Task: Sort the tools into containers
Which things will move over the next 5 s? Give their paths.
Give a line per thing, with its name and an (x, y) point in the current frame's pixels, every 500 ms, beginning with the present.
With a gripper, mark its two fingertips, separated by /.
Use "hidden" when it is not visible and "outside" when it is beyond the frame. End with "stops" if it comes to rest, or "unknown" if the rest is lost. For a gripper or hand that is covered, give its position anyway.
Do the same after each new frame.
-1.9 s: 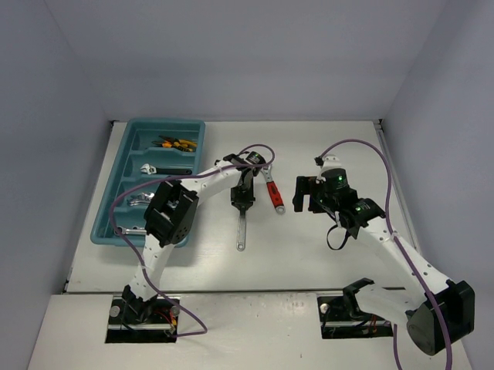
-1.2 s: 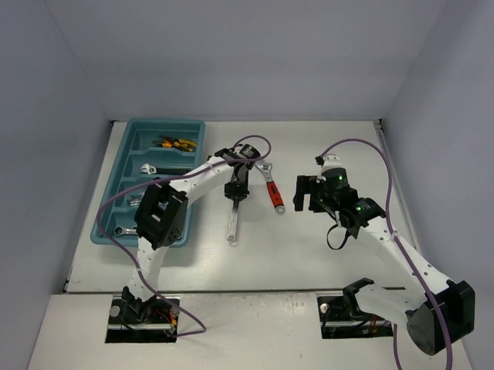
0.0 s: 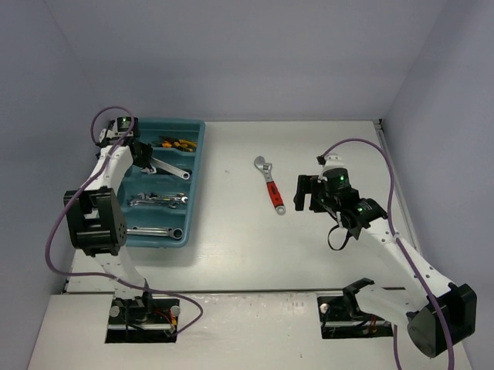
red-handled adjustable wrench: (269, 184) (269, 184) (269, 184) (269, 184) (269, 184) (268, 185) (270, 204) (274, 229) stops
robot's left gripper: (148, 161)/(150, 156) (150, 163)/(151, 158) (151, 165)/(153, 157) (148, 157)/(152, 141) (182, 160)/(202, 151) (177, 206)/(198, 202) (184, 202)/(205, 198) (188, 200)/(209, 196) (182, 205)/(204, 201) (184, 206)/(205, 201) (187, 208)/(208, 203)
robot's right gripper: (295, 199)/(321, 198) (295, 199)/(321, 199) (295, 201)/(321, 200) (291, 196)/(317, 195) (271, 199)/(294, 195) (272, 198)/(276, 197) (267, 235)/(276, 232) (263, 236)/(282, 231) (263, 217)/(278, 214) (264, 218)/(276, 216) (267, 220)/(273, 219)

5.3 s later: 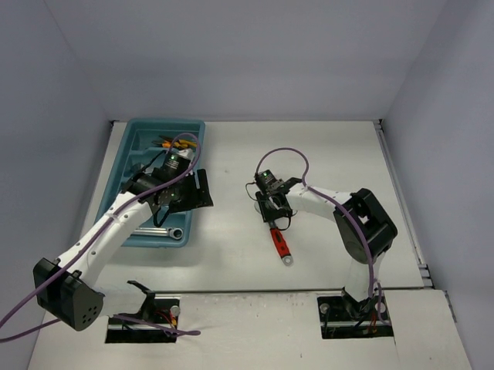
red-handled adjustable wrench: (274, 230) (272, 221) (270, 220) (268, 222) (267, 220) (261, 213) (219, 161) (156, 139) (158, 143) (160, 149) (160, 156)
robot's left gripper: (190, 207)/(211, 203) (212, 201)/(229, 195) (234, 194)/(249, 189) (243, 197)/(256, 195) (260, 196)/(265, 195) (260, 195)/(263, 194) (218, 144)/(220, 141) (136, 126)/(137, 123) (138, 136)/(140, 133) (143, 151)/(147, 141) (143, 163)/(149, 151)
robot's right gripper: (266, 221)/(273, 219) (267, 216)/(273, 213) (262, 211)/(268, 208) (260, 213)/(266, 210) (259, 213)/(264, 209) (253, 208)/(275, 196) (273, 182)/(302, 170) (277, 191)/(306, 181) (277, 195)/(306, 185) stops

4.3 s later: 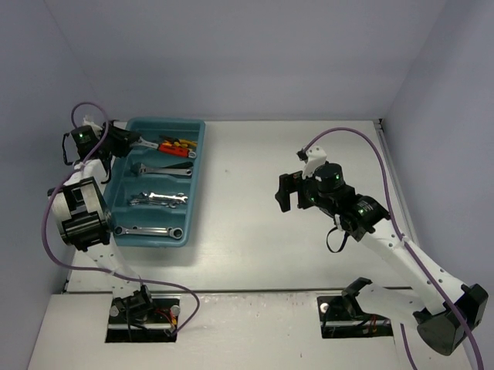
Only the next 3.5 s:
red-handled adjustable wrench: (160, 147) (160, 154) (160, 160) (161, 165) stops
robot's left gripper: (139, 140)/(141, 134) (144, 158)/(149, 147) (135, 174)/(143, 161) (120, 159)/(130, 146) (99, 142)/(118, 132) (77, 188)/(104, 180) (50, 233)/(88, 215) (59, 242)/(97, 223)
robot's right gripper: (276, 196)/(304, 186) (276, 196)/(303, 186) (275, 197)/(302, 187) (275, 197)/(303, 186) (295, 167)/(328, 161) (349, 160)/(389, 163) (371, 179)/(412, 181) (372, 185)/(414, 186)

